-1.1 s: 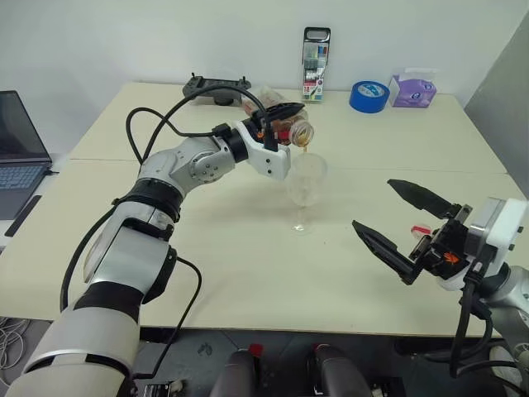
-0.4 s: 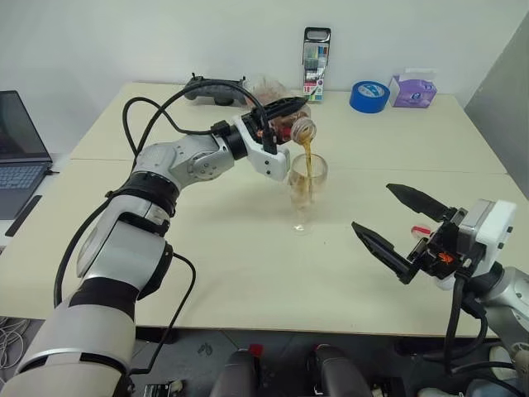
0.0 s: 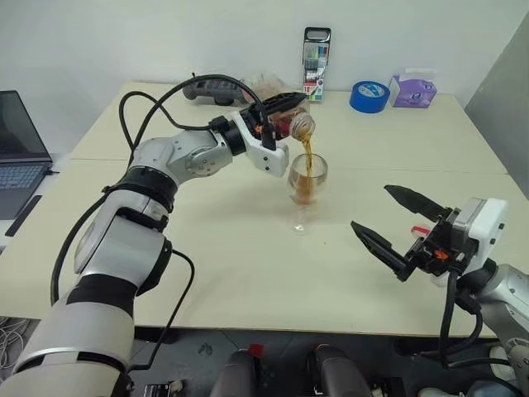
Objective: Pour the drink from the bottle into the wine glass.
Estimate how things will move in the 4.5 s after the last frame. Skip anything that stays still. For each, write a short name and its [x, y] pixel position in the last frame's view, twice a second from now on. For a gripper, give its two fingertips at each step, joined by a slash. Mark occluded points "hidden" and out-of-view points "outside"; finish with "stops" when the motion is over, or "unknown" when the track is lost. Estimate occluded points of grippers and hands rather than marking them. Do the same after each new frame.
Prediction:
clear plastic drink bottle: [276, 105] [272, 102] [271, 101] [268, 99] [259, 93] [191, 160] [187, 164] [183, 166] stops
left gripper: [307, 95]/[293, 121] [303, 94]/[291, 119] [303, 93]/[290, 118] [297, 93]/[279, 108] [283, 94]/[252, 81] [200, 137]/[171, 140] [198, 143]/[168, 146] [196, 157]/[164, 158] [187, 159]/[154, 156] [176, 160]/[145, 146]
right gripper: [350, 222]/[384, 187] [349, 222]/[381, 189] [350, 220]/[382, 186] [348, 212]/[380, 178] [342, 192]/[374, 156] [259, 158]/[286, 139] [264, 176]/[290, 156] [267, 180]/[292, 159] [282, 175]/[306, 153] [319, 167]/[341, 142]

